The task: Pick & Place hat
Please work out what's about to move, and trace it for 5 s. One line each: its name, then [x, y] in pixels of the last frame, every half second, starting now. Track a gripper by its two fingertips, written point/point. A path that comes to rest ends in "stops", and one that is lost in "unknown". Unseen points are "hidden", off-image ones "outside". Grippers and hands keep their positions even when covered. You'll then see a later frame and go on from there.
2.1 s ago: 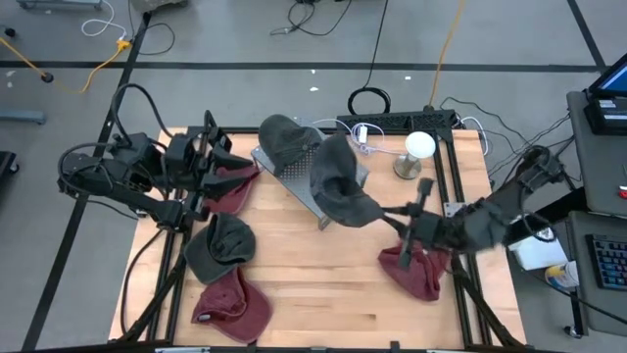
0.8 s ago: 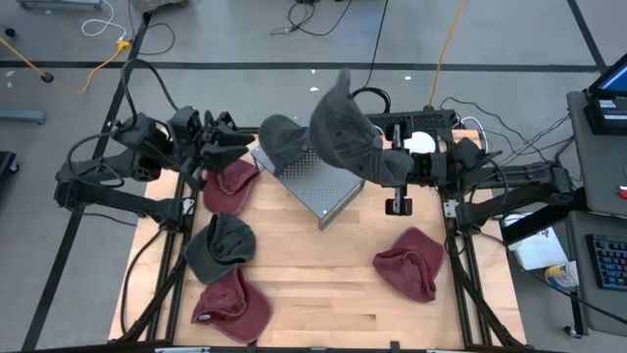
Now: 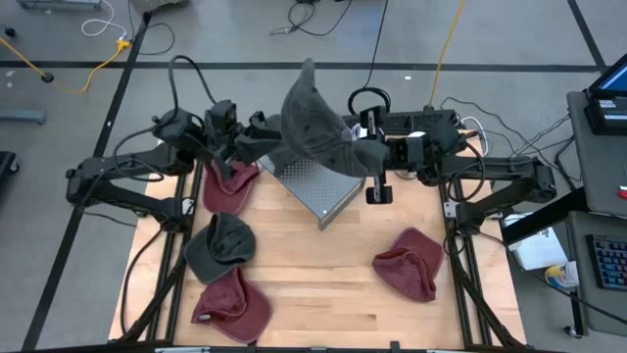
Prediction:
dark grey baseball cap: [326, 129] [320, 133] [311, 125] [303, 126] [302, 152] [308, 156] [311, 160] [311, 162] [324, 157] [345, 147] [337, 127]
robot's left gripper: [285, 135]/[279, 143] [292, 149]/[285, 155] [282, 152]/[282, 152] [258, 155]/[257, 155] [257, 167]/[257, 167] [269, 167]/[269, 167] [271, 171]/[271, 171] [272, 171]/[272, 171] [274, 164]/[271, 165] [272, 154]/[271, 155] [246, 140]/[243, 146]
robot's right gripper: [341, 154]/[341, 153] [339, 155]/[339, 155] [326, 162]/[325, 154] [354, 165]/[346, 147] [365, 155]/[355, 155] [360, 161]/[351, 163] [361, 163]/[352, 167] [355, 170]/[355, 170] [363, 155]/[362, 155] [367, 119]/[367, 119] [337, 101]/[337, 101]

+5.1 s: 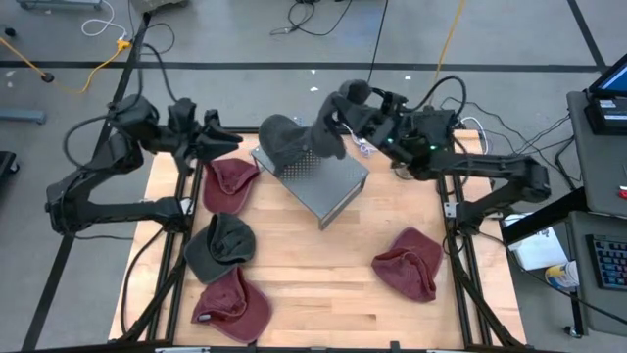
dark grey baseball cap: [334, 123] [305, 90] [286, 85] [280, 102] [281, 117] [287, 122] [287, 120] [287, 122] [286, 129] [286, 133] [289, 135]
robot's left gripper: [241, 139]/[237, 146] [237, 139]/[233, 145] [234, 137]/[230, 143] [230, 135]/[224, 141] [229, 138]/[223, 145] [229, 141]/[223, 147] [229, 141]/[223, 148] [229, 141]/[223, 148] [235, 142]/[229, 149] [237, 149]/[231, 156] [237, 149]/[231, 156]
robot's right gripper: [335, 96]/[335, 96] [298, 67]/[298, 67] [273, 58]/[273, 58] [262, 88]/[263, 89] [262, 96]/[263, 96] [274, 96]/[275, 96] [274, 99]/[275, 99] [277, 95]/[277, 95] [272, 109]/[273, 109] [275, 111]/[275, 112] [288, 121]/[289, 121]

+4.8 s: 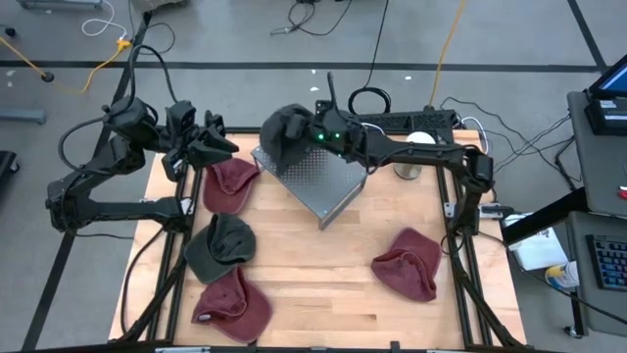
robot's left gripper: [237, 149]/[231, 156] [237, 149]/[231, 156] [240, 153]/[235, 160] [240, 152]/[234, 159] [240, 152]/[234, 158] [240, 152]/[234, 158] [241, 155]/[235, 159] [251, 170]/[250, 170] [246, 199]/[250, 203] [225, 233]/[230, 238] [205, 263]/[212, 268]
robot's right gripper: [284, 115]/[285, 115] [291, 128]/[292, 128] [301, 136]/[302, 136] [299, 154]/[300, 154] [293, 155]/[300, 156] [306, 151]/[315, 151] [325, 166]/[332, 163] [327, 194]/[329, 189] [332, 195]/[332, 189] [348, 188]/[345, 180] [349, 188]/[346, 180]

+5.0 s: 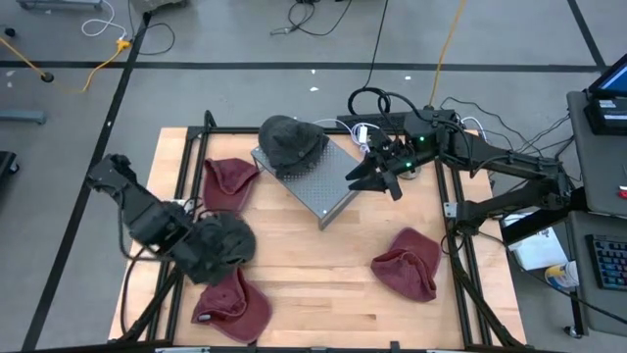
dark grey baseball cap: [220, 247] [220, 247] [220, 247] [220, 247] [221, 248] [223, 250] [225, 253] [231, 259] [236, 266] [248, 266] [286, 242]
robot's left gripper: [205, 263]/[212, 268] [203, 272]/[209, 278] [217, 282]/[223, 288] [213, 275]/[219, 280] [209, 269]/[214, 274] [214, 276]/[215, 277] [211, 272]/[211, 272] [199, 268]/[199, 268] [178, 275]/[177, 275] [211, 267]/[211, 268] [251, 237]/[251, 237]
robot's right gripper: [349, 188]/[346, 180] [349, 188]/[346, 180] [349, 188]/[346, 180] [347, 184]/[345, 176] [347, 184]/[345, 176] [347, 183]/[345, 176] [351, 192]/[347, 184] [347, 190]/[344, 182] [340, 188]/[337, 180] [346, 203]/[338, 190] [348, 222]/[340, 210]

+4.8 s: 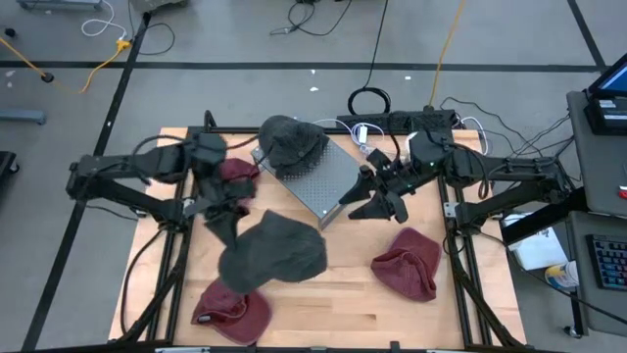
dark grey baseball cap: [273, 251] [305, 228] [309, 227] [328, 225] [348, 207] [333, 163] [316, 127] [297, 96] [289, 96] [291, 123] [290, 136]
robot's left gripper: [234, 250]/[234, 250] [264, 229]/[264, 229] [268, 229]/[268, 229] [276, 221]/[273, 221] [270, 176]/[271, 180] [255, 149]/[257, 153] [244, 140]/[245, 144] stops
robot's right gripper: [349, 217]/[341, 205] [351, 230]/[342, 218] [352, 233]/[347, 227] [352, 227]/[352, 227] [344, 190]/[343, 189] [335, 132]/[335, 131] [313, 103]/[313, 103] [291, 73]/[291, 73] [277, 73]/[278, 74] [277, 96]/[278, 96] [281, 118]/[282, 118]

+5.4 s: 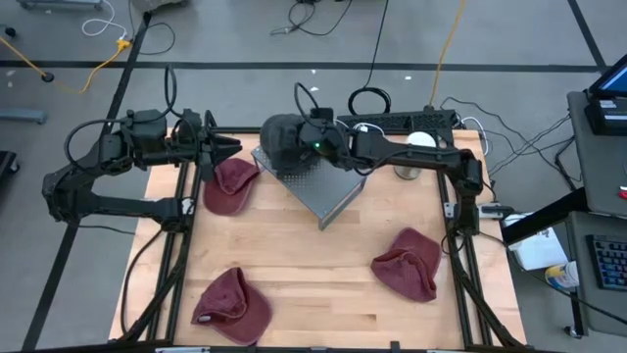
robot's left gripper: [241, 142]/[243, 147] [240, 145]/[242, 149] [240, 146]/[242, 151] [240, 146]/[242, 151] [240, 147]/[242, 151] [236, 159]/[239, 162] [224, 185]/[230, 188] [217, 199]/[225, 205] [231, 210]/[244, 218] [233, 205]/[246, 213] [234, 198]/[247, 205]
robot's right gripper: [293, 125]/[294, 125] [292, 146]/[292, 146] [286, 154]/[290, 153] [298, 144]/[308, 143] [305, 151]/[317, 150] [323, 175]/[333, 169] [332, 177]/[340, 166] [336, 175]/[342, 162] [336, 175]/[342, 162] stops

